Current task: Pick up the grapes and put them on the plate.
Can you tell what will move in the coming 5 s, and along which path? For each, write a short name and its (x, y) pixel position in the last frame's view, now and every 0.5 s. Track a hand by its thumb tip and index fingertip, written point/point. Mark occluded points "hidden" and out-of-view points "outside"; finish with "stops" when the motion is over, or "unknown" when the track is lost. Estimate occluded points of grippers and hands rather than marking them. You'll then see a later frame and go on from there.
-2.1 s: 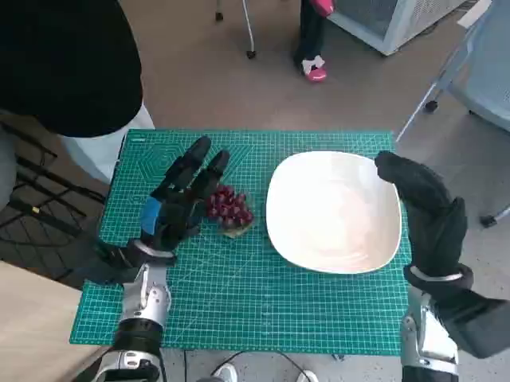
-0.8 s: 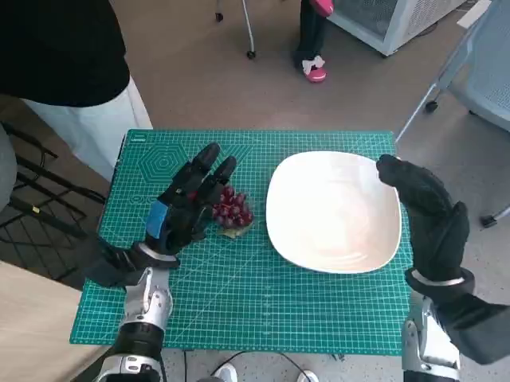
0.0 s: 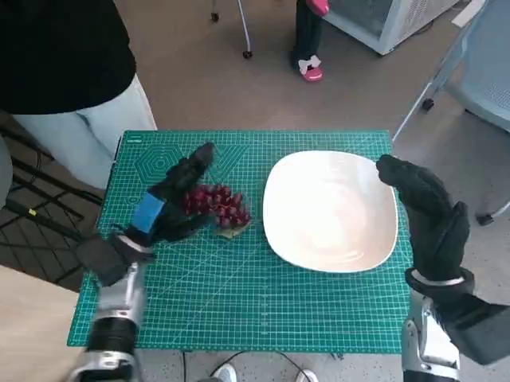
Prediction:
left black robot hand: (212, 218)/(211, 148) (215, 227)/(216, 149) (213, 229)/(226, 156) (212, 225)/(232, 166) (212, 223)/(233, 170) (212, 222)/(233, 173) (213, 221)/(234, 175) (215, 220)/(234, 178) (217, 219)/(234, 183) stops

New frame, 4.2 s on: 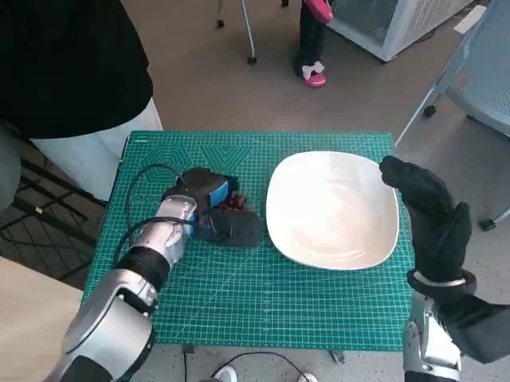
bunch of red grapes: (218, 206) (219, 206) (219, 207) (219, 207) (219, 205) (218, 190) (215, 173) (214, 170) (243, 174) (295, 183) (330, 188)
left black robot hand: (218, 219)/(234, 185) (218, 219)/(234, 186) (218, 219)/(234, 187) (218, 219)/(233, 188) (217, 217)/(233, 186) (216, 204)/(233, 170) (212, 190)/(231, 152) (211, 187)/(231, 147) (237, 191)/(260, 151) (285, 194)/(315, 158) (317, 195)/(353, 162)
right black robot hand: (464, 204)/(384, 161) (464, 204)/(384, 161) (464, 204)/(384, 161) (464, 204)/(384, 161) (464, 203)/(384, 160) (464, 199)/(385, 156) (463, 199)/(384, 156) (462, 199)/(384, 156) (465, 198)/(385, 155) (475, 203)/(393, 157) (484, 210)/(402, 160)

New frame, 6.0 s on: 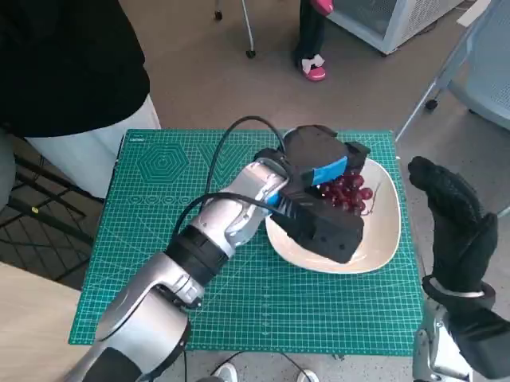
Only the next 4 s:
bunch of red grapes: (336, 188) (332, 203) (328, 208) stops
left black robot hand: (322, 197)/(359, 167) (323, 205)/(367, 166) (320, 205)/(357, 148) (303, 194)/(322, 122) (244, 175)/(252, 117) (216, 188)/(225, 131) (212, 196)/(223, 138) (211, 200)/(225, 142) (210, 205)/(226, 146)
right black robot hand: (492, 215)/(414, 162) (484, 215)/(405, 163) (475, 213)/(400, 163) (471, 213)/(397, 163) (462, 211)/(389, 163) (453, 210)/(379, 164) (450, 209)/(376, 164) stops

